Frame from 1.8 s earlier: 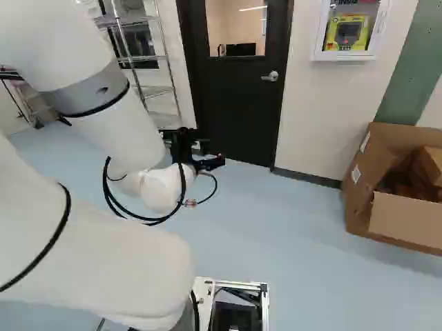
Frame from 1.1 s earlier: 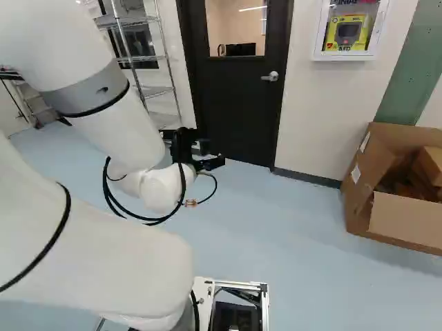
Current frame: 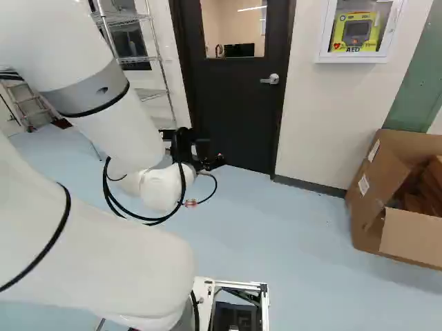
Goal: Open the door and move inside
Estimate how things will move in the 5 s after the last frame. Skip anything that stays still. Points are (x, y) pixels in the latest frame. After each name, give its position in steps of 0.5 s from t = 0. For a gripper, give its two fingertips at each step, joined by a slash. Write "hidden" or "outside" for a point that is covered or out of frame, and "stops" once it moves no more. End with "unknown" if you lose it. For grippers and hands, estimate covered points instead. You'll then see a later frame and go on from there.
dark door with window and lever handle: (233, 79) (232, 81) (225, 83) (206, 87) (194, 90) (187, 93) (181, 96) (177, 99) (174, 103) (172, 107) (171, 111)

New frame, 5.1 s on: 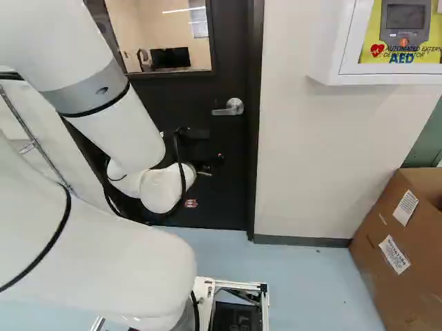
black robot gripper: (185, 153)/(220, 155) (185, 150)/(220, 152) (187, 138)/(221, 140) (188, 126)/(221, 128) (188, 116)/(221, 118) (187, 106)/(221, 108) (187, 97)/(221, 99) (186, 89)/(220, 91) (188, 90)/(221, 92) (193, 99)/(224, 101) (196, 106)/(225, 108)

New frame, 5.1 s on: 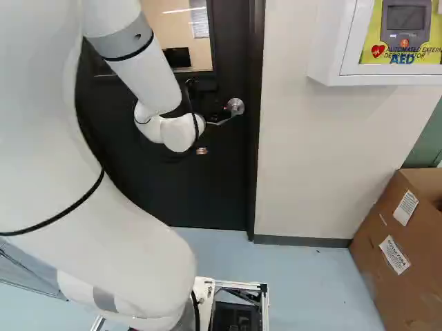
black robot gripper: (196, 107)/(225, 109) (198, 116)/(226, 118) (200, 122)/(227, 124) (201, 124)/(227, 128) (203, 125)/(228, 131) (204, 124)/(227, 132) (204, 121)/(226, 128) (203, 118)/(224, 125) (197, 117)/(217, 122) (193, 116)/(213, 121) (189, 115)/(209, 120)

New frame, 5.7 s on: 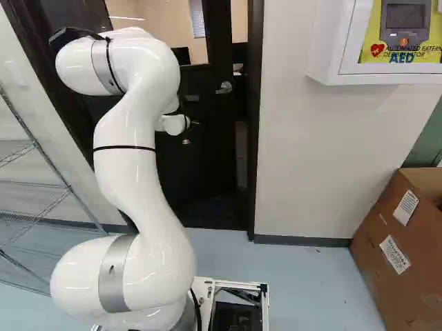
black robot gripper: (184, 114)/(204, 118) (184, 116)/(205, 119) (187, 118)/(208, 120) (190, 120)/(212, 121) (193, 122)/(216, 122) (195, 124)/(219, 124) (196, 126)/(221, 126) stops

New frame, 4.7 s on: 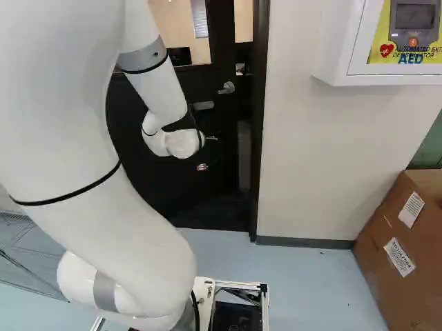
dark door with window and lever handle: (169, 102) (170, 103) (172, 105) (173, 107) (172, 109) (172, 111) (172, 113) (173, 115) stops

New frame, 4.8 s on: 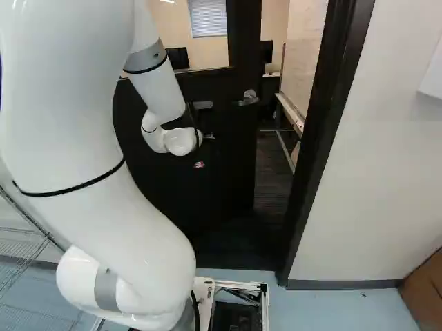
dark door with window and lever handle: (173, 117) (173, 117) (171, 116) (167, 114) (163, 113) (158, 111) (152, 110) (146, 109) (140, 109) (133, 108) (126, 108)
black robot gripper: (196, 127)/(221, 126) (193, 125)/(218, 125) (190, 124)/(213, 123) (185, 123)/(208, 122) (180, 121)/(203, 120) (176, 120)/(198, 119) (172, 118)/(193, 118) (167, 118)/(187, 117) (162, 117)/(181, 116) (156, 116)/(175, 116) (151, 116)/(169, 115)

